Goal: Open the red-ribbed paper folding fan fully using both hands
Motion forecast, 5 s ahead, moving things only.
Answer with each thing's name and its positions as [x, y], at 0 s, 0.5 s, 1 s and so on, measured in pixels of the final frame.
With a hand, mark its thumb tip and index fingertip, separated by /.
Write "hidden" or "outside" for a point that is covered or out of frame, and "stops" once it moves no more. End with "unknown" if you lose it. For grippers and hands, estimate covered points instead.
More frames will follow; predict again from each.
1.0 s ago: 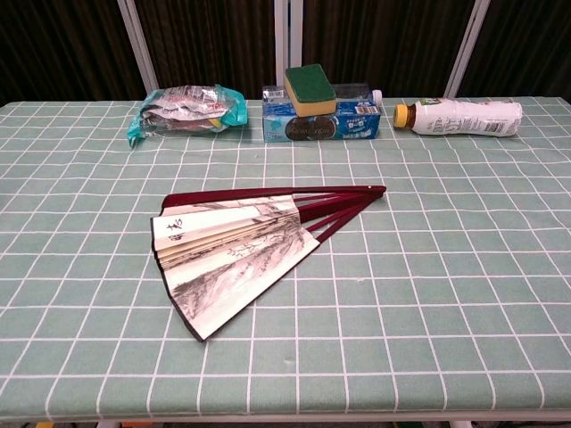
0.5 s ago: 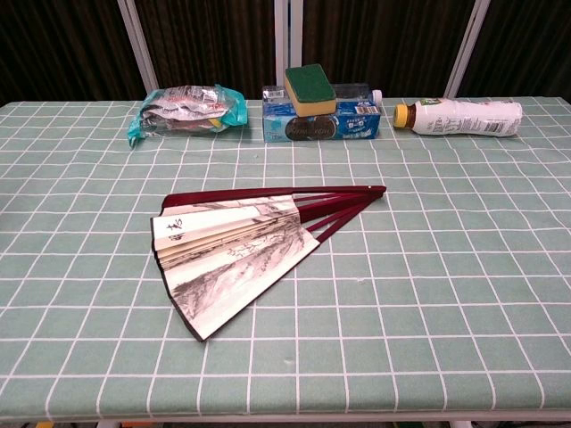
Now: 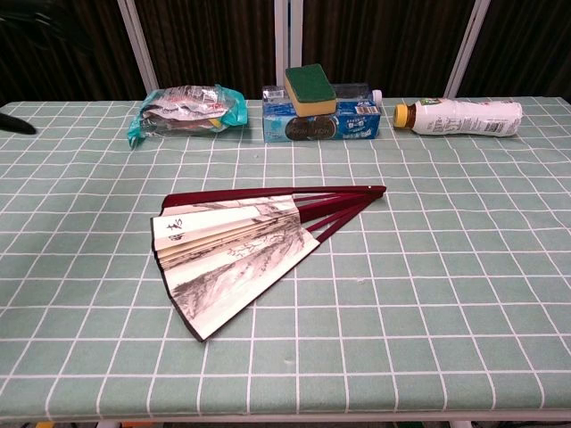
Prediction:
red-ribbed paper folding fan: [247, 245] [247, 245] [247, 245] [247, 245] [248, 247] [247, 258] [230, 237] [198, 130] [227, 76] [245, 40] [243, 34]
left robot hand: [35, 131]/[90, 50] [181, 145]/[220, 106] [227, 185]/[254, 158] [242, 202]/[264, 179] [253, 209]/[269, 190] [256, 215]/[268, 198] [254, 187]/[257, 171] [215, 59]/[217, 49] outside outside outside
right robot hand: outside outside outside outside outside outside outside outside [509, 156]/[453, 104] [393, 113]/[419, 95] [371, 89]/[397, 78]

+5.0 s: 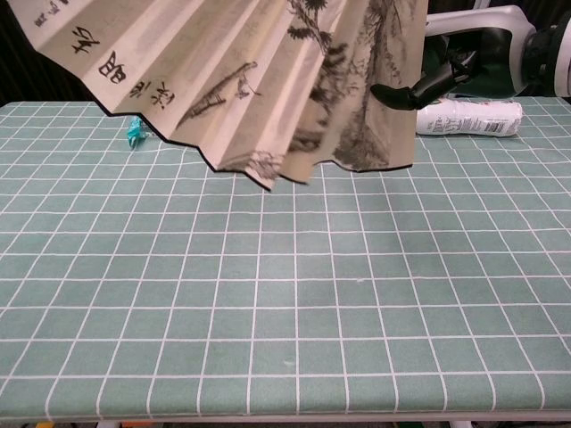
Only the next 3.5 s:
red-ribbed paper folding fan: [243, 34] [264, 48] [279, 59] [287, 76] [297, 104] [304, 158] [294, 196] [288, 209]
left robot hand: outside [181, 8]/[170, 0] [174, 36]/[170, 11] [166, 83]/[172, 50] [164, 125]/[171, 97] [158, 188]/[216, 131] [165, 206]/[239, 115] outside
right robot hand: [371, 89]/[397, 78] [427, 43]/[446, 34] [466, 21]/[479, 14] [487, 33]/[489, 19] [495, 67]/[480, 47] [508, 123]/[473, 92] [539, 183]/[496, 103] outside

